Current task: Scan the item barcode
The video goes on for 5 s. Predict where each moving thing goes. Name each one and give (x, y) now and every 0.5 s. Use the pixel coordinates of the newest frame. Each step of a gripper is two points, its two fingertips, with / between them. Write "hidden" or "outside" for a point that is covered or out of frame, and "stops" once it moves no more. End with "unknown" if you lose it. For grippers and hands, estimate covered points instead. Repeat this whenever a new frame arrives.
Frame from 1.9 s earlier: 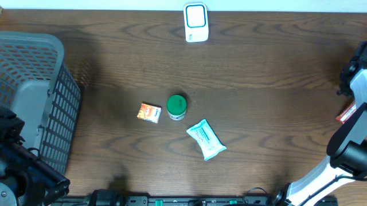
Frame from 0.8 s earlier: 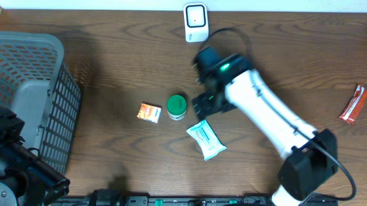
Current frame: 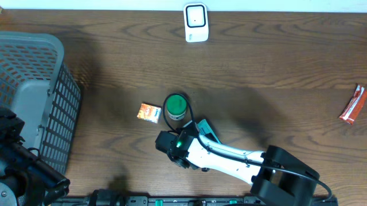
light teal wipes packet: (205, 139) (204, 138) (193, 146) (183, 154) (181, 155) (181, 155) (178, 153) (184, 144) (184, 144) (183, 142) (178, 135)
robot's right gripper: (203, 155)/(217, 145) (205, 148)/(208, 145) (195, 154)/(195, 154) (204, 135)/(210, 133) (189, 150)/(206, 146) (189, 165)/(211, 174) (187, 168)/(188, 169) (201, 149)/(201, 149) (218, 142)/(236, 150) (187, 146)/(204, 162) (185, 143)/(185, 143)

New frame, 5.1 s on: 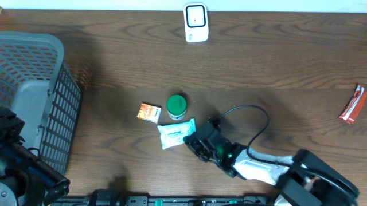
light teal wipes packet: (177, 134) (231, 131) (255, 128) (261, 130) (260, 130) (260, 130) (259, 130) (257, 128) (250, 128) (242, 132) (242, 132)
robot's right gripper: (188, 141)/(188, 141) (243, 131)/(243, 131) (264, 103)/(264, 103) (231, 133)/(261, 128) (236, 151)/(264, 144) (248, 145)/(248, 145) (226, 134)/(254, 126) (236, 147)/(258, 137) (243, 142)/(243, 142) (213, 118)/(232, 114) (246, 117)/(267, 133)

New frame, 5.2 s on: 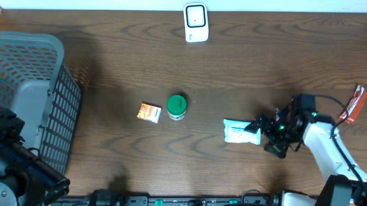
light teal wipes packet: (242, 132) (239, 128) (245, 115) (252, 102) hidden (239, 123) (239, 123) (239, 123) (239, 123) (238, 119) (236, 115)
robot's right gripper: (247, 129)/(265, 147) (246, 118)/(253, 134) (247, 127)/(247, 127) (261, 96)/(261, 96) (266, 96)/(266, 96) (215, 129)/(223, 124) (204, 122)/(212, 120) (211, 117)/(238, 117) (232, 118)/(250, 137) (238, 122)/(251, 144) (245, 117)/(247, 121)

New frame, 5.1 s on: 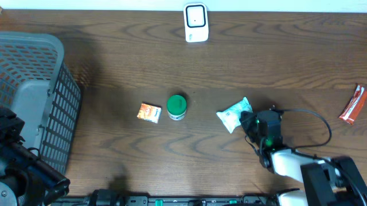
light teal wipes packet: (236, 114) (237, 104) (237, 94) (232, 59) hidden hidden (196, 10) (196, 10) (201, 20) (217, 31) (224, 35)
robot's right gripper: (244, 116)/(244, 116) (239, 117)/(239, 117) (244, 106)/(244, 106) (246, 44)/(246, 44) outside outside (194, 1)/(194, 1) (189, 6)/(189, 6) (191, 16)/(191, 16) (255, 3)/(255, 3) (236, 42)/(263, 37)

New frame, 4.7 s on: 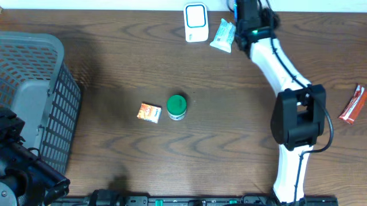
light teal wipes packet: (224, 35) (224, 35) (224, 35) (225, 37) (227, 39) (254, 63) (278, 75) (278, 75) (283, 77) (298, 84) (318, 92)
red snack bar: (354, 104) (354, 104) (354, 104) (354, 104) (354, 104) (354, 104) (354, 104) (354, 104) (355, 104) (357, 107) (359, 109)
robot's right gripper: (271, 30)/(280, 21) (229, 33)/(254, 37) (223, 30)/(243, 42) (221, 26)/(240, 38) (227, 37)/(234, 39) (265, 57)/(271, 58) (322, 60)/(349, 74) (269, 58)/(293, 71) (270, 82)/(284, 89) (304, 92)/(311, 96) (331, 95)/(352, 114)

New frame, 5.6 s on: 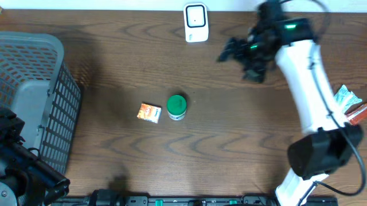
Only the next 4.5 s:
white jar with green lid: (177, 108) (177, 108) (177, 108) (180, 107) (183, 106) (186, 106) (205, 99) (209, 89) hidden hidden
robot's right gripper: (216, 62)/(240, 78) (169, 90)/(186, 113) (173, 96)/(187, 118) (168, 105)/(181, 123) (169, 108)/(181, 119) (176, 105)/(191, 116) (197, 97)/(211, 108) (197, 89)/(211, 99) (201, 34)/(218, 38) (197, 7)/(216, 7)

